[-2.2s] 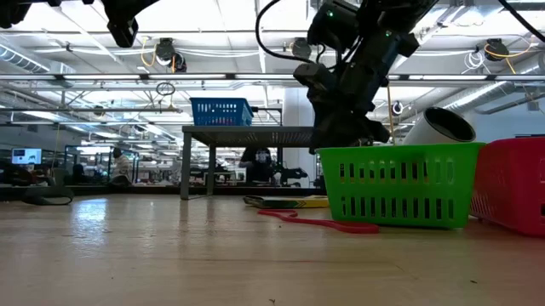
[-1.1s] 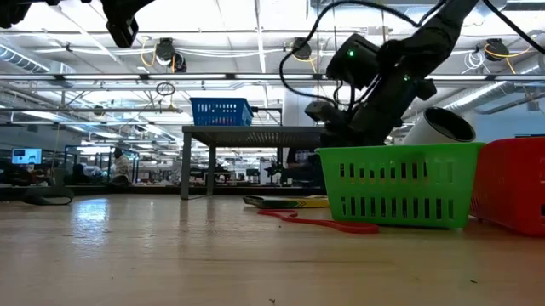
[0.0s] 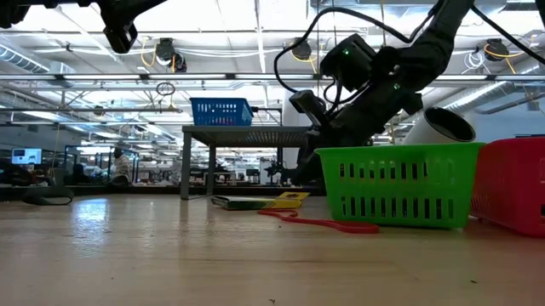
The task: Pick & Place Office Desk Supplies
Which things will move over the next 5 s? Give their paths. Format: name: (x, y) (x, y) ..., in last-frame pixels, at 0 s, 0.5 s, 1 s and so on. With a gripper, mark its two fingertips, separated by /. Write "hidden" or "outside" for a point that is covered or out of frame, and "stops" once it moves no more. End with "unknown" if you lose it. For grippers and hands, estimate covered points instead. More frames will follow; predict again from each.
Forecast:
yellow and green crayon box: (258, 202) (258, 202) (258, 202) (258, 202) (258, 202) (250, 202) (228, 195) (226, 148) (269, 62) (305, 16) hidden
robot's right gripper: (287, 182)/(287, 182) (280, 162)/(283, 167) (279, 161)/(293, 180) (287, 173)/(303, 191) (289, 182)/(305, 199) (282, 185)/(298, 202) (252, 188)/(252, 189) (237, 144)/(237, 145) (281, 32)/(281, 32) outside outside

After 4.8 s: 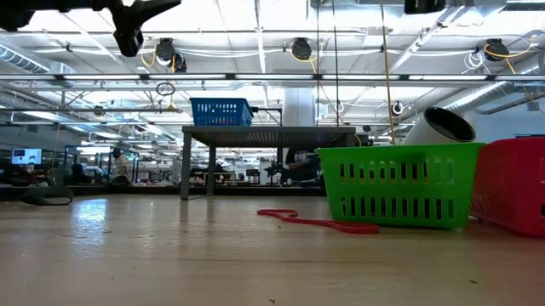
yellow and green crayon box: hidden hidden (462, 73) (410, 117) (397, 134) (396, 144) (395, 155) (394, 169) (393, 185) stops
robot's left gripper: outside (185, 6)/outside (185, 11)/outside (185, 11)/outside (185, 9)/outside (185, 9)/outside (185, 9)/outside (185, 9)/outside (185, 9)/outside (187, 15)/outside (188, 19)/outside
robot's right gripper: outside outside outside (397, 62)/(397, 62) (393, 86)/(393, 86) (387, 80)/(388, 96) (384, 81)/(387, 105) (383, 108)/(387, 128) (388, 128)/(393, 145) outside outside

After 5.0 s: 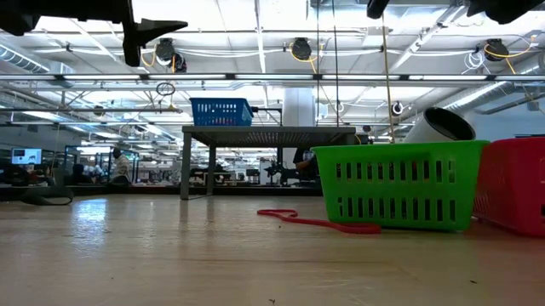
robot's left gripper: (188, 19)/outside (189, 10)/outside outside outside (98, 16)/outside (91, 11)/outside (76, 63)/(66, 44) (53, 155)/(39, 150) (64, 177)/(51, 179) (71, 185)/(60, 185) (44, 200)/(30, 200)
robot's right gripper: outside outside outside outside outside outside outside/(265, 2) outside outside outside outside

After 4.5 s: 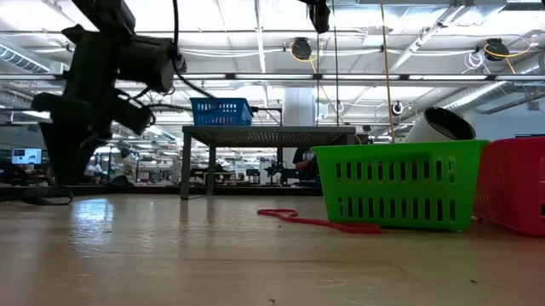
black elastic band: (48, 196) (46, 196) (45, 196) (61, 192) (117, 125) hidden hidden hidden hidden hidden hidden
robot's left gripper: (71, 185)/(60, 185) (44, 200)/(30, 200) (30, 211)/(23, 215) (39, 210)/(39, 210) (105, 154)/(105, 154) outside outside outside outside outside outside

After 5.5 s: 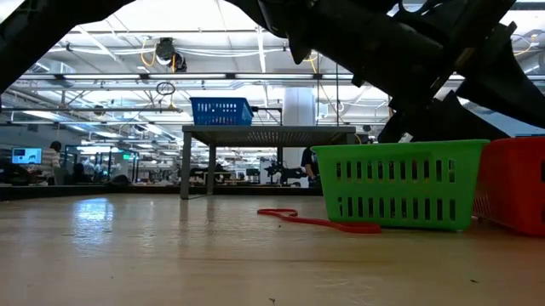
robot's left gripper: (520, 140)/outside outside (480, 42)/outside (367, 30)/outside (309, 60)/(343, 35) (324, 112)/(368, 85) (322, 135)/(363, 115) (317, 150)/(358, 134) (299, 174)/(341, 162) (304, 192)/(348, 179) (313, 195)/(346, 185)

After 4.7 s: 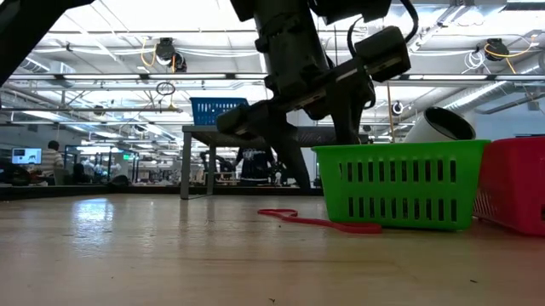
yellow and green crayon box: (394, 185) (390, 176) (385, 167) (381, 158) hidden hidden hidden hidden hidden hidden hidden
green plastic basket: (402, 184) (397, 175) (391, 165) (386, 155) (387, 47) (347, 18) (317, 65) (295, 89) (290, 106) (288, 112) (289, 112)
robot's left gripper: (311, 192)/(354, 177) (325, 191)/(334, 188) (334, 187)/(335, 187) (329, 161)/(330, 161) (338, 75)/(338, 74) (320, 29)/(320, 29) (297, 67)/(297, 67) (270, 85)/(270, 85) (277, 110)/(277, 110) (267, 113)/(268, 113) (266, 113)/(269, 112)

